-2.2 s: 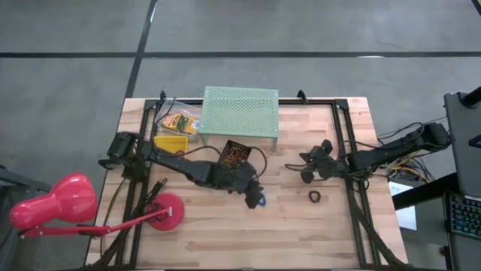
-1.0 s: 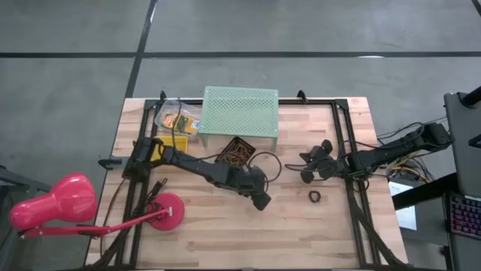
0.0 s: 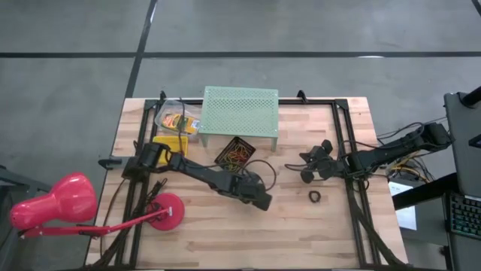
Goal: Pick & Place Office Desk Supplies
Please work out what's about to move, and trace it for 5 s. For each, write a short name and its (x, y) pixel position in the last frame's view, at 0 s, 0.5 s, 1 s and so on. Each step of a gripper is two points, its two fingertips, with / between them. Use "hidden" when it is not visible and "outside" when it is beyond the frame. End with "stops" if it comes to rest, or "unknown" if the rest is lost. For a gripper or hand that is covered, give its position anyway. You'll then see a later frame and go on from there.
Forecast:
blue hair tie: hidden hidden hidden hidden (264, 202) (264, 202) hidden hidden hidden hidden (265, 178)
robot's left gripper: (255, 197)/(260, 199) (258, 198)/(262, 200) (260, 198)/(261, 199) (259, 198)/(260, 198) (251, 198)/(251, 198) (260, 194)/(265, 196) (258, 197)/(264, 200) (259, 199)/(264, 201) (259, 200)/(261, 200) (259, 199)/(260, 199) (264, 182)/(265, 183)

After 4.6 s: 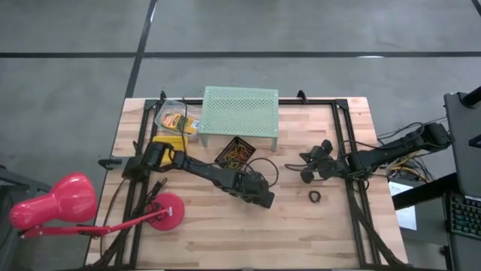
blue hair tie: hidden (265, 178) (233, 167) hidden hidden hidden hidden (177, 155) hidden (177, 155) (177, 155)
robot's left gripper: (259, 198)/(260, 199) (261, 178)/(262, 179) (230, 167)/(231, 168) (196, 167)/(197, 167) (172, 153)/(173, 153) (170, 144)/(171, 144) (175, 145)/(176, 145) (191, 139)/(197, 139) (222, 145)/(226, 154) (234, 157)/(238, 167) (233, 159)/(236, 170)

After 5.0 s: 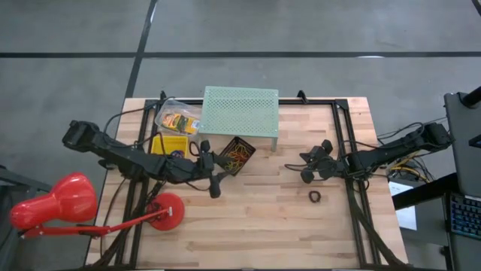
robot's left gripper: (233, 159)/(236, 170) (222, 152)/(224, 163) (196, 141)/(198, 151) (194, 144)/(196, 155) stops
robot's right gripper: (299, 155)/(299, 155) (299, 155)/(299, 155) (298, 157)/(298, 157) (287, 174)/(287, 174) (290, 176)/(290, 176) (291, 182)/(291, 182) (300, 191)/(300, 191) (311, 193)/(311, 193) (313, 198)/(313, 198) (312, 197)/(312, 197) (311, 194)/(312, 193)

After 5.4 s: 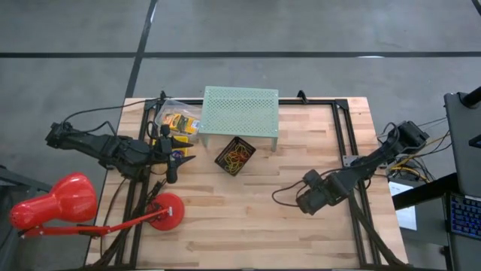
black hair tie: hidden hidden hidden hidden hidden hidden hidden (280, 185) (256, 176) (233, 169) (213, 162)
robot's right gripper: (309, 196)/(314, 192) (306, 202)/(311, 198) (306, 201)/(311, 198) (308, 202)/(313, 200) (308, 203)/(311, 201) (310, 201)/(310, 201) (306, 202)/(306, 202) (283, 188)/(283, 187) (261, 181)/(261, 180) (239, 175)/(239, 174) (212, 167)/(212, 166)

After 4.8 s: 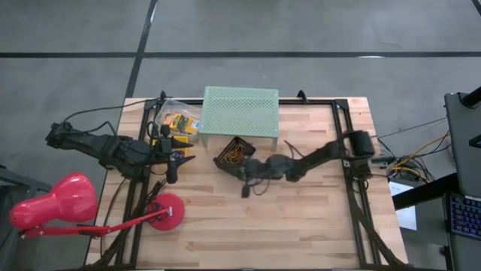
black hair tie: (217, 162) (206, 161) (200, 160) (199, 157) (199, 156) (199, 156) stops
robot's right gripper: (224, 168)/(224, 167) (204, 167)/(204, 166) (203, 164)/(203, 163) (202, 161)/(202, 161) (202, 157)/(202, 156) stops

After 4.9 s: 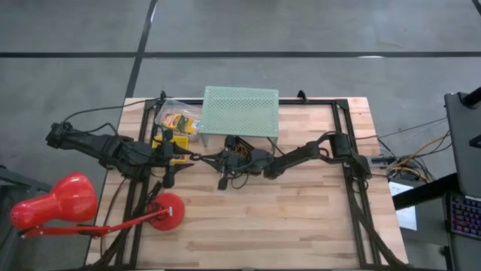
black hair tie: (195, 157) (195, 158) (195, 158) (195, 158) (194, 155) (192, 151) (188, 145) hidden hidden hidden hidden
robot's left gripper: (194, 153)/(194, 164) (194, 155)/(194, 161) (194, 158)/(194, 159) (194, 158)/(194, 159) (194, 158)/(194, 159) (194, 158)/(194, 159) (183, 142)/(184, 143) (176, 137)/(176, 137) (171, 142)/(172, 142) (173, 146)/(174, 146) (178, 147)/(179, 148)
robot's right gripper: (202, 157)/(202, 156) (202, 157)/(202, 156) (202, 158)/(202, 157) (202, 159)/(202, 157) (201, 162)/(203, 155) (201, 164)/(203, 153) stops

